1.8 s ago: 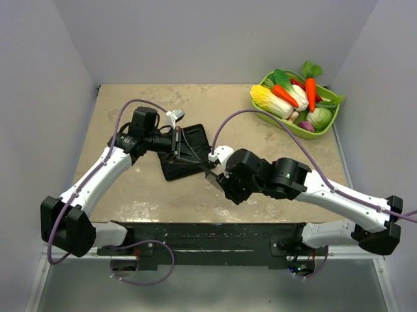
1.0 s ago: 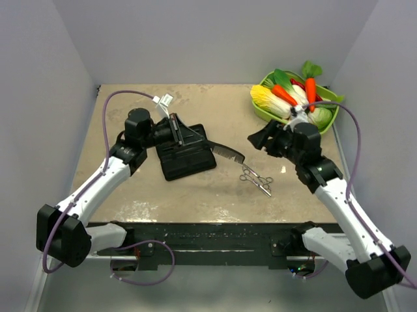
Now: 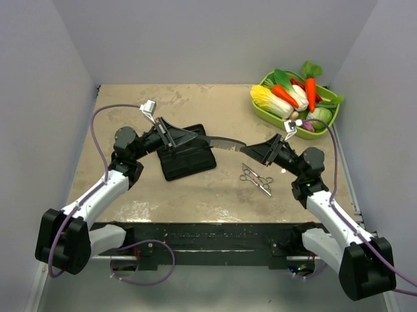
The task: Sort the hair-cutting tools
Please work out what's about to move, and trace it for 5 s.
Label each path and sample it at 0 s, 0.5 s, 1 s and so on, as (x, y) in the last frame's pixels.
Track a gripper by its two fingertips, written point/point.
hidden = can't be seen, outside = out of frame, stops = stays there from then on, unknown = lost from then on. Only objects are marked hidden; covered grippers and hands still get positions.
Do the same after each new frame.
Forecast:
black comb: (220, 142) (220, 142) (220, 141) (213, 131) (215, 132) (215, 145) (214, 147) (207, 150) (199, 153) (196, 154) (194, 155)
black zip tool case: (186, 152) (186, 152) (186, 152) (186, 152) (186, 152) (186, 152) (186, 152) (184, 153) (180, 155) stops
robot's left gripper: (196, 134)/(196, 134) (196, 134)/(196, 134) (196, 134)/(196, 134) (168, 130)/(184, 121) (150, 167)/(170, 160) (146, 168)/(162, 161) (149, 169)/(165, 164) (150, 167)/(165, 162) (150, 167)/(165, 162) (150, 168)/(163, 164) (153, 167)/(153, 167)
robot's right gripper: (241, 148)/(242, 148) (240, 143)/(240, 143) (239, 143)/(239, 143) (235, 130)/(235, 130) (233, 125)/(233, 125) (227, 141)/(227, 141) (226, 139)/(227, 139) (223, 141)/(223, 141) (213, 143)/(213, 143) (212, 153)/(212, 153) (213, 150)/(213, 150)

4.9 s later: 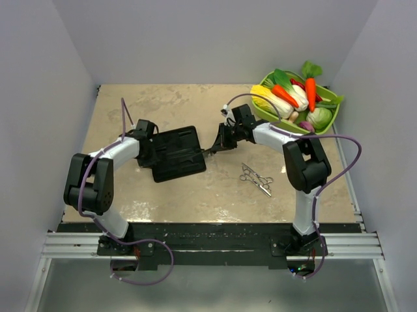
black comb: (194, 155) (189, 155) (185, 154) (183, 153) stops
robot's left gripper: (153, 167)/(153, 167) (153, 167)/(153, 167) (153, 167)/(153, 167) (153, 167)/(153, 167) (153, 167)/(153, 167) (153, 167)/(153, 167) (147, 166)/(162, 163) (149, 168)/(163, 165) (149, 169)/(163, 166) (149, 169)/(164, 166) (142, 164)/(158, 161)
robot's right gripper: (213, 150)/(213, 150) (207, 151)/(207, 151) (199, 151)/(199, 151) (196, 152)/(196, 152) (194, 153)/(194, 153) (194, 154)/(194, 154) (193, 158)/(194, 158) (194, 157)/(194, 157) (195, 157)/(196, 157) (210, 154)/(220, 155) (218, 155)/(228, 154)

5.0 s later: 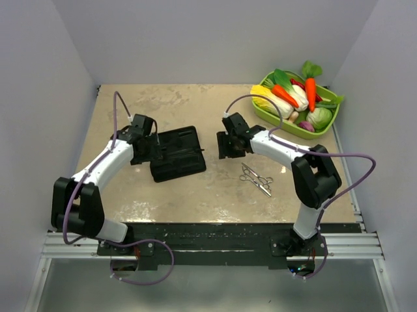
silver cutting scissors: (258, 175) (258, 175) (258, 175) (258, 175) (259, 176) (258, 174) (256, 173) (257, 172) (257, 172) (256, 172) (251, 155)
silver thinning scissors: (255, 183) (255, 183) (255, 183) (255, 183) (255, 183) (243, 184) (233, 185) stops
robot's left gripper: (142, 163)/(158, 159) (137, 162)/(155, 158) (139, 163)/(157, 159) (141, 163)/(159, 159) (142, 164)/(160, 159) (143, 164)/(161, 160) (143, 164)/(161, 160) (144, 163)/(161, 159) (144, 163)/(162, 159) (145, 163)/(163, 159) (136, 153)/(154, 147)
robot's right gripper: (221, 157)/(232, 156) (246, 164)/(258, 163) (255, 172)/(267, 172) (255, 176)/(266, 175) (253, 172)/(260, 171) (254, 171)/(256, 171) (252, 167)/(260, 167) (253, 168)/(260, 168) (254, 169)/(259, 169) (255, 171)/(255, 171) (256, 158)/(256, 158)

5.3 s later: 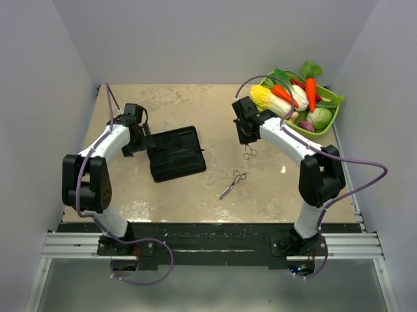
black comb: (180, 155) (178, 153) (181, 162) (185, 172) stops
black zip tool case: (177, 154) (176, 152) (180, 159) (184, 169) stops
silver cutting scissors: (248, 145) (237, 147) (241, 154) (234, 163) (221, 176) (219, 175) (218, 174) (217, 173) (215, 172) (211, 171) (207, 169)
robot's left gripper: (133, 155)/(150, 150) (144, 147)/(155, 144) (169, 136)/(178, 135) (177, 139)/(187, 138) (159, 145)/(172, 141) (151, 142)/(167, 138) (154, 152)/(163, 150) (148, 154)/(155, 153) (151, 151)/(156, 151) (158, 151)/(163, 150) (162, 150)/(166, 150)
robot's right gripper: (247, 141)/(247, 141) (234, 142)/(235, 142) (239, 149)/(240, 149) (229, 164)/(229, 164) (220, 177)/(221, 176) (217, 172)/(217, 172) (216, 171)/(216, 171) (216, 170)/(216, 170) (213, 169)/(213, 168) (210, 172)/(210, 172) (205, 169)/(206, 168)

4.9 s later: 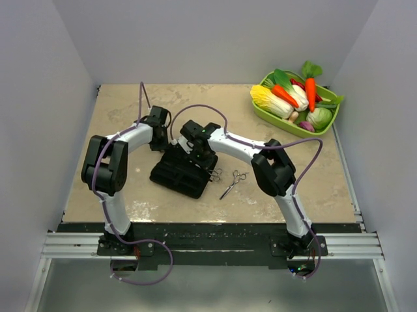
silver cutting scissors: (207, 170) (203, 168) (199, 165) stops
robot's right gripper: (206, 169)/(206, 169) (202, 166)/(202, 166) (195, 164)/(195, 164) (193, 166)/(195, 161) (207, 153)/(210, 147) (212, 165)/(214, 160) (208, 173)/(210, 168) stops

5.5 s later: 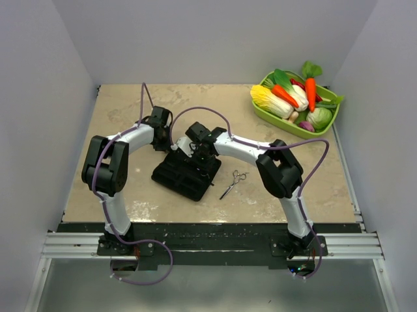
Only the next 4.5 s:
black comb: (187, 174) (187, 174) (187, 174) (187, 174) (187, 174) (187, 174) (188, 173) (192, 169) (194, 164) (194, 154)
black zip tool case: (186, 172) (186, 172) (186, 172) (186, 172) (186, 172) (186, 172) (187, 171) (190, 168) (193, 163) (192, 155)
silver cutting scissors: (197, 166) (196, 166) (196, 166) (196, 166) (196, 166) (196, 166) (196, 165) (195, 160) (191, 155) (181, 151)
robot's left gripper: (166, 151)/(171, 150) (166, 151)/(171, 150) (166, 151)/(171, 150) (161, 145)/(172, 144) (172, 120)/(183, 119) (184, 132)/(193, 132) (187, 137)/(195, 138) (177, 145)/(186, 145) (168, 156)/(177, 156) (166, 171)/(175, 170)
robot's right gripper: (203, 171)/(205, 168) (199, 168)/(200, 165) (198, 161)/(202, 155) (212, 160)/(215, 157) (203, 199)/(203, 199) (186, 215)/(186, 215) (188, 210)/(188, 210) (198, 194)/(198, 194) (221, 176)/(221, 176) (218, 153)/(218, 153)

